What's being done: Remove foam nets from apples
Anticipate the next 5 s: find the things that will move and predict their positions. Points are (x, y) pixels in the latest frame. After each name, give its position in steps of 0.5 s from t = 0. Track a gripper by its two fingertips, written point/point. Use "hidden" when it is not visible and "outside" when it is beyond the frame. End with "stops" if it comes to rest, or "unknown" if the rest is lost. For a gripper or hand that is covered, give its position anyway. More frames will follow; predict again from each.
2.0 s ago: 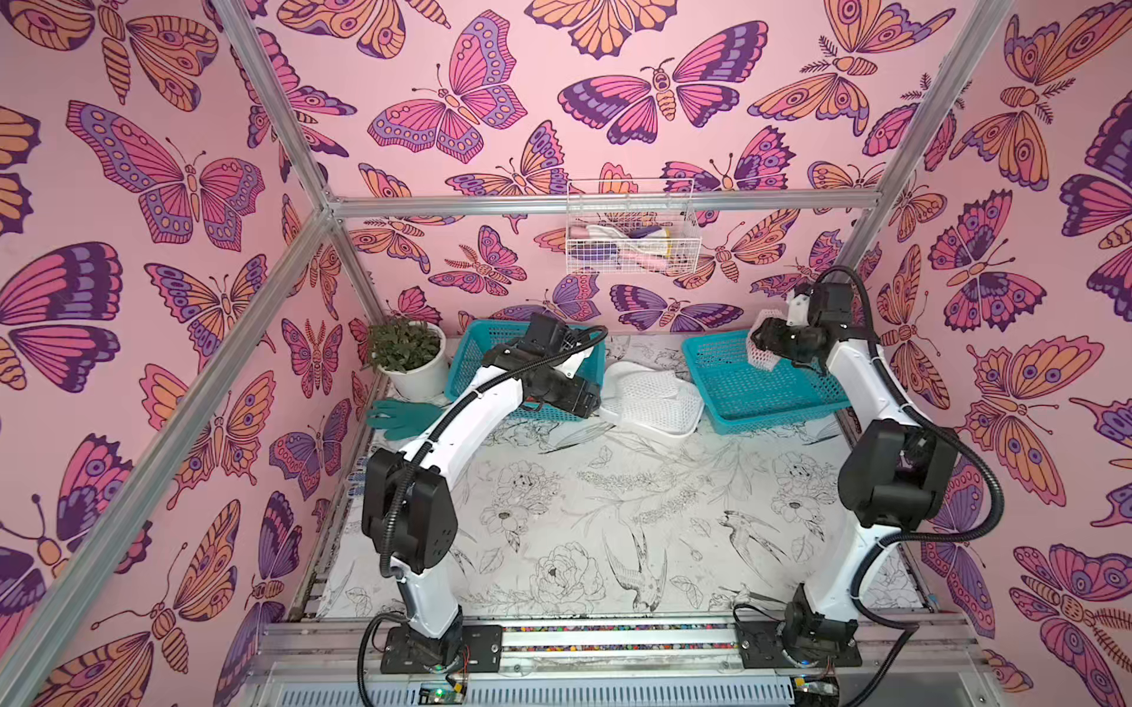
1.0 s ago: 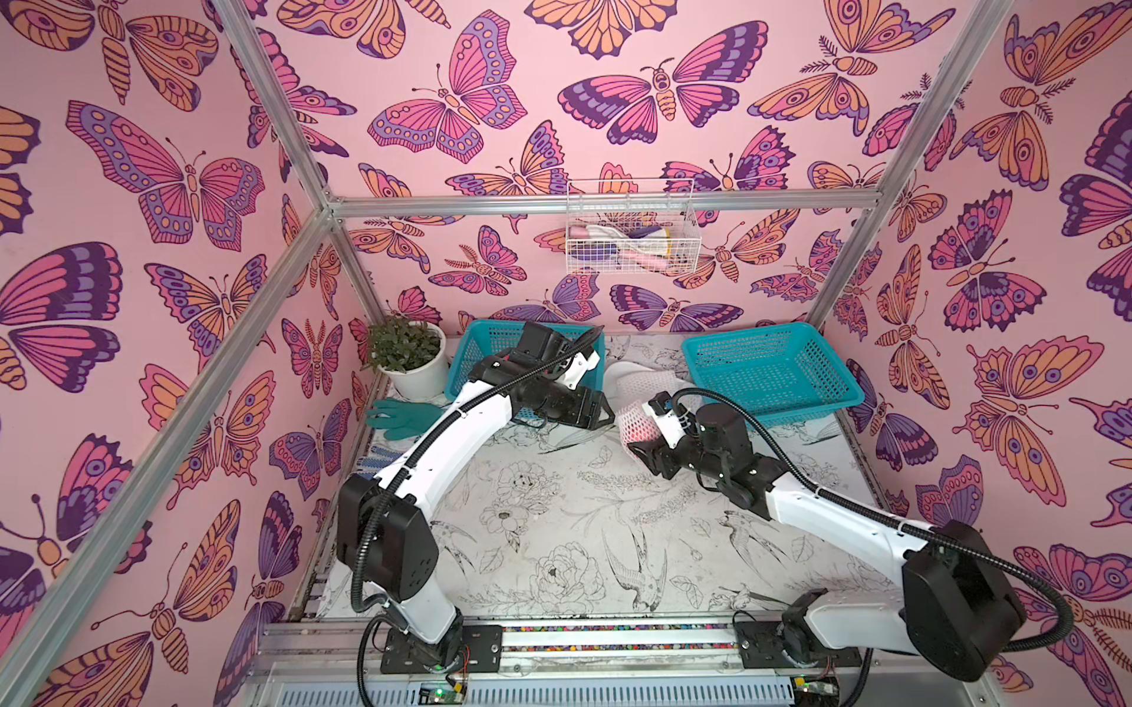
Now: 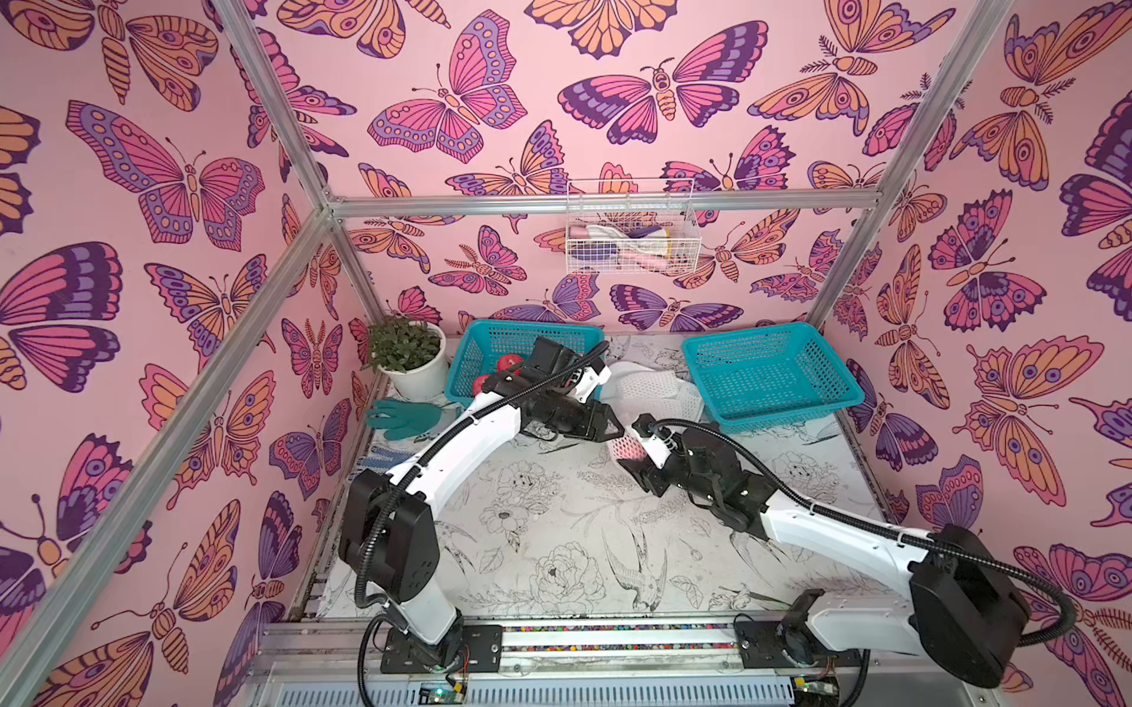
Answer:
red apple: (628, 451) (628, 451) (629, 457) (627, 473) (626, 485) stops
white foam net: (626, 447) (628, 448) (629, 454) (626, 470) (624, 481) stops
robot's left gripper: (604, 431)/(623, 434) (610, 436)/(622, 437) (622, 440)/(623, 440) (624, 459)/(625, 459) (620, 469)/(621, 469) (615, 474)/(616, 474) (618, 475)/(619, 475) (618, 475)/(619, 475) (619, 476)/(619, 476) (621, 470)/(622, 471) (621, 463)/(622, 464)
robot's right gripper: (619, 460)/(636, 438) (620, 459)/(638, 437) (619, 460)/(637, 438) (619, 478)/(642, 453) (617, 490)/(644, 457) (618, 499)/(641, 463) (613, 493)/(637, 458) (610, 493)/(631, 459) (612, 488)/(627, 465) (616, 480)/(623, 469) (618, 470)/(620, 467)

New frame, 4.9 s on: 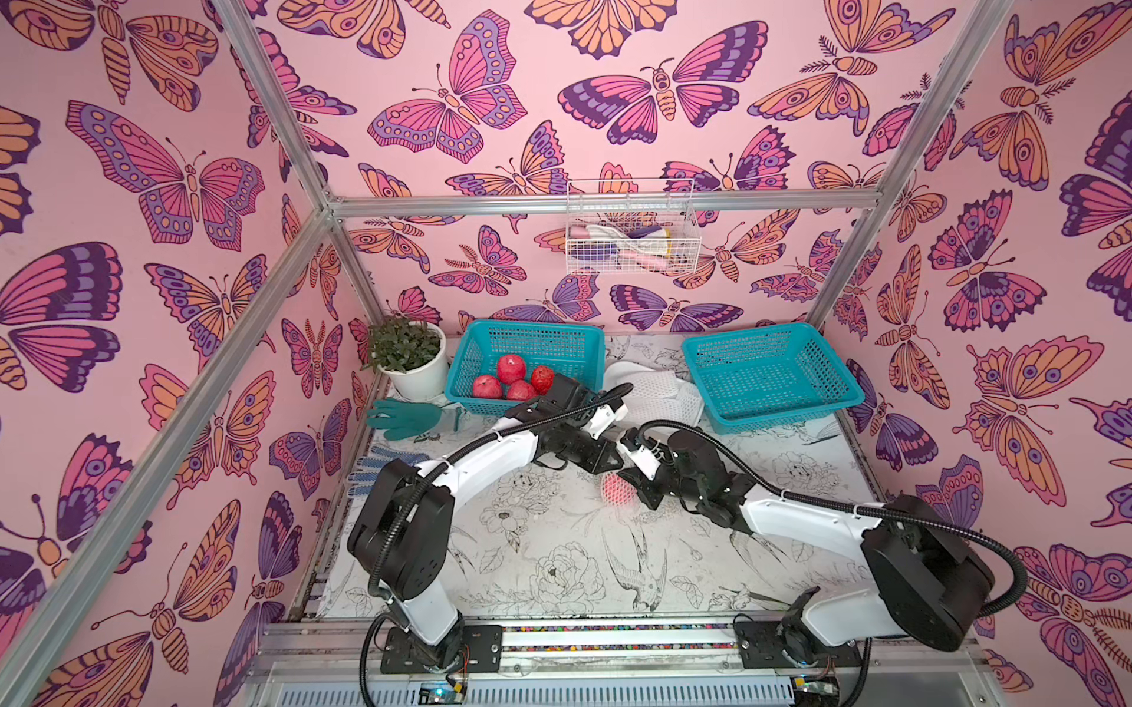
red apple: (617, 488) (619, 484) (626, 479) (633, 475) stops
white foam net: (619, 483) (621, 479) (628, 474) (633, 467) (642, 463) (649, 460) (673, 398) (667, 373) (645, 379) (637, 387) (637, 390)
robot's left gripper: (621, 465)/(622, 465) (622, 460)/(623, 461) (611, 455)/(624, 461) (595, 443)/(614, 453) (588, 456)/(608, 465) (588, 456)/(608, 465) (583, 454)/(603, 464) stops
robot's right gripper: (618, 473)/(620, 469) (621, 466)/(622, 464) (633, 452)/(634, 452) (642, 449)/(643, 448) (650, 446)/(651, 446) (657, 444)/(658, 443) (672, 393)/(673, 392) (678, 370)/(679, 369) (668, 369)/(669, 368) (645, 390)/(646, 389) (633, 391)/(644, 379)

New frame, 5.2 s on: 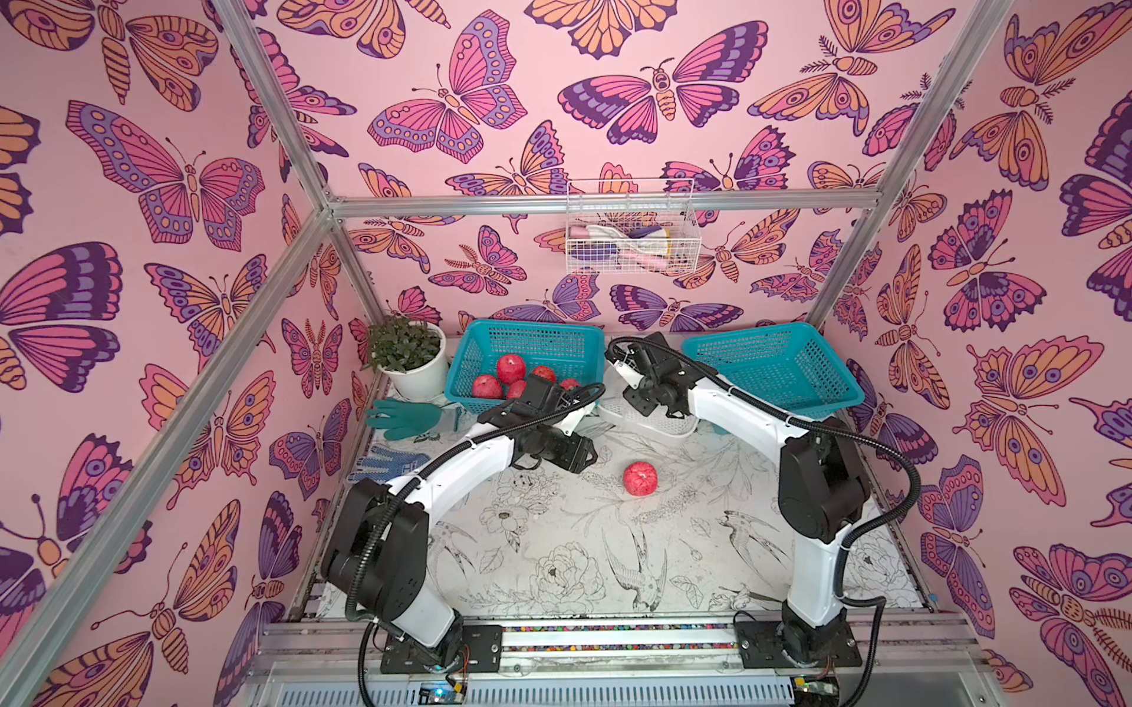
red apple: (640, 477) (640, 477) (640, 477) (640, 477) (640, 477) (644, 477) (644, 477) (638, 467) (617, 428) hidden hidden
robot's left gripper: (575, 449)/(595, 459) (574, 449)/(595, 459) (574, 449)/(595, 458) (594, 461)/(617, 479) (626, 472)/(649, 497) (626, 469)/(649, 494) (634, 465)/(653, 488) (633, 470)/(649, 491) (594, 398)/(616, 414) (554, 352)/(577, 358) (558, 354)/(580, 360)
robot's right gripper: (632, 395)/(644, 381) (630, 399)/(646, 381) (630, 403)/(648, 383) (660, 387)/(685, 371) (721, 404)/(759, 395) (718, 408)/(756, 400) (713, 410)/(751, 402) (711, 410)/(750, 401) (718, 404)/(757, 398) (717, 406)/(755, 402) (706, 398)/(742, 394)

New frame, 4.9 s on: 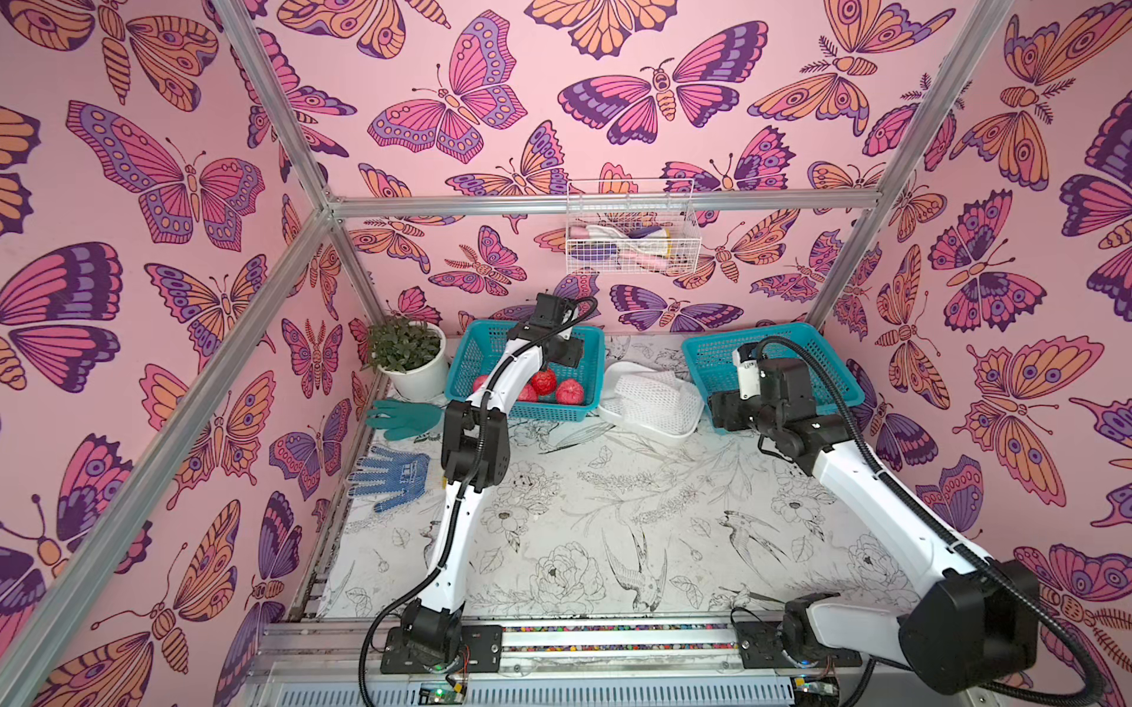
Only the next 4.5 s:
robot's left gripper: (559, 348)/(581, 354) (557, 365)/(578, 372) (554, 367)/(579, 376) (546, 353)/(578, 364) (491, 399)/(537, 410) (427, 445)/(471, 440) (433, 443)/(477, 437) (432, 438)/(476, 433) (449, 439)/(492, 440) (447, 438)/(490, 439)
robot's right gripper: (709, 400)/(745, 396) (698, 399)/(733, 394) (698, 400)/(733, 395) (705, 398)/(750, 392) (740, 424)/(788, 427) (737, 436)/(781, 441) (732, 430)/(775, 433) stops

